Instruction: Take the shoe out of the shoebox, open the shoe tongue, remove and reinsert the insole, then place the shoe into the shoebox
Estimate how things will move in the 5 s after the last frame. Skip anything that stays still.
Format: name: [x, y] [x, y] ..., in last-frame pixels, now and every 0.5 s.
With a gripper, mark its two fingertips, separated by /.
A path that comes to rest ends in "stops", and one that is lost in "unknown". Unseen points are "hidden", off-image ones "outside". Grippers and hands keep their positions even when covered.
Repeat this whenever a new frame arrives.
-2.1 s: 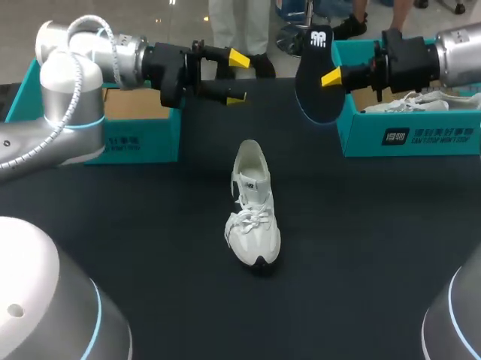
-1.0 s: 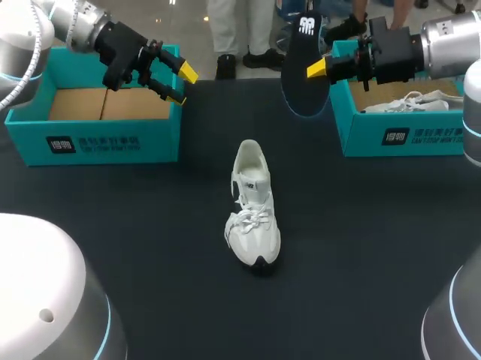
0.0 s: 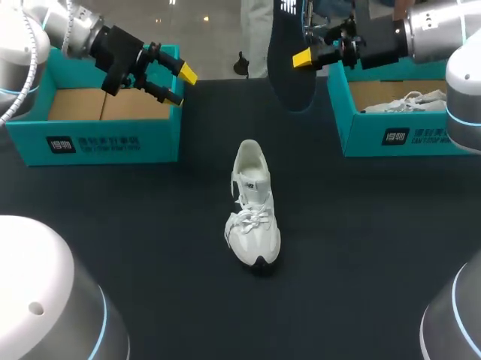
black insole with white logo: [292, 49] [291, 47] [288, 49] [281, 54] [271, 60] [264, 68] [261, 82] [260, 96] [259, 110] [261, 112] [258, 109]
robot's right gripper: [294, 63]/[294, 64] [292, 62]/[293, 63] [294, 63]/[294, 64] [284, 70]/[285, 70] [279, 72]/[280, 72] [266, 92]/[266, 92] [261, 109]/[261, 109] [262, 113]/[263, 113] [261, 126]/[262, 127] stops

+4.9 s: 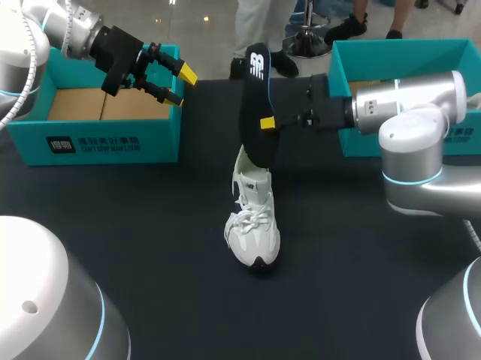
black insole with white logo: [259, 107] [257, 115] [252, 109] [250, 117] [250, 127] [250, 138] [251, 145] [252, 147] [251, 148] [250, 152] [250, 158]
robot's right gripper: [261, 124]/[261, 124] [259, 132]/[259, 132] [255, 127]/[256, 127] [251, 131]/[252, 131] [250, 143]/[251, 143] [250, 157]/[251, 157] [250, 162]/[253, 161] [251, 150]/[255, 149] [253, 151]/[253, 151] [252, 160]/[253, 160] [250, 163]/[254, 162]

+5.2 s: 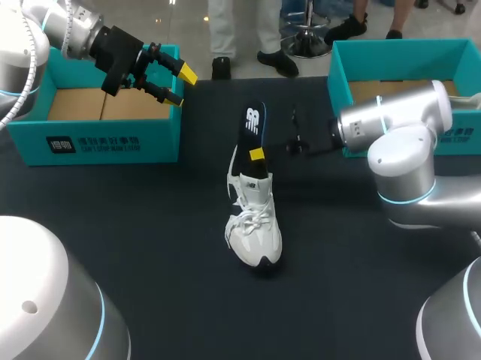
black insole with white logo: [251, 158] [250, 162] [250, 170] [250, 170] [248, 179] [250, 182] [249, 182] [248, 191] [250, 196] [250, 196] [250, 204]
robot's right gripper: [250, 157]/[255, 155] [251, 162]/[252, 162] [249, 172]/[250, 172] [247, 158]/[253, 156] [247, 168]/[247, 169] [244, 168]/[248, 168] [246, 157]/[248, 157] [245, 167]/[245, 167] [244, 170]/[247, 171] [244, 157]/[247, 158] [245, 165]/[245, 165]

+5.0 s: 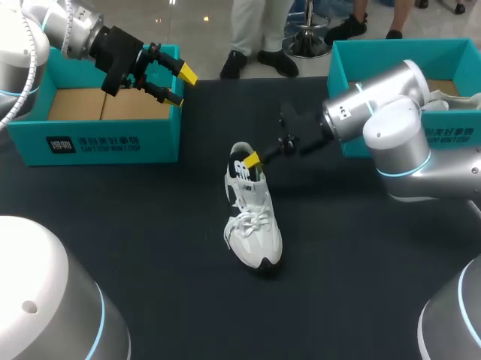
robot's right gripper: [245, 165]/[245, 165] [243, 168]/[247, 169] [241, 162]/[248, 164] [240, 157]/[248, 158] [235, 159]/[244, 159] [237, 151]/[254, 152] [248, 142]/[260, 143] [258, 143]/[258, 143] [254, 141]/[254, 141] [248, 150]/[248, 150] [245, 154]/[245, 154]

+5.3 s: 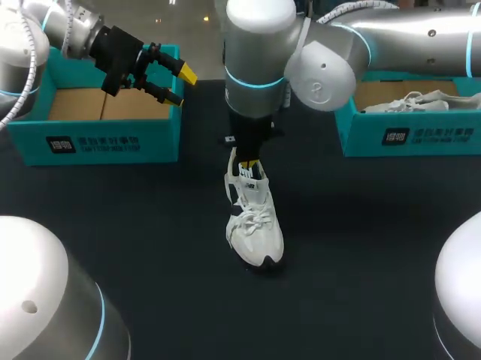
robot's right gripper: [245, 163]/[245, 163] [245, 180]/[245, 180] [249, 194]/[249, 194] [249, 194]/[249, 194] [254, 180]/[254, 180] [247, 186]/[247, 186] [250, 168]/[250, 168] [247, 175]/[247, 175] [243, 180]/[243, 180] [250, 178]/[250, 178] [249, 181]/[249, 181]

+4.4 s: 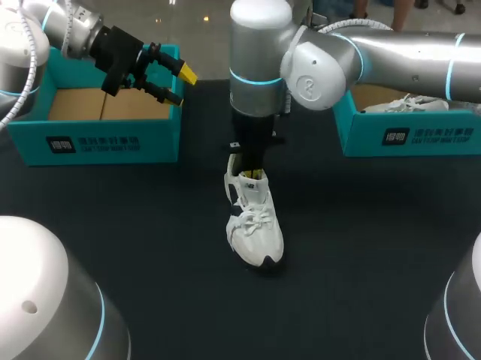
robot's right gripper: [249, 178]/[249, 178] [250, 181]/[250, 181] [247, 182]/[247, 182] [237, 184]/[257, 182] [230, 186]/[267, 182] [230, 189]/[268, 186] [229, 194]/[269, 191] [239, 200]/[261, 199] [261, 198]/[261, 198] [260, 188]/[260, 188] [258, 188]/[258, 188]

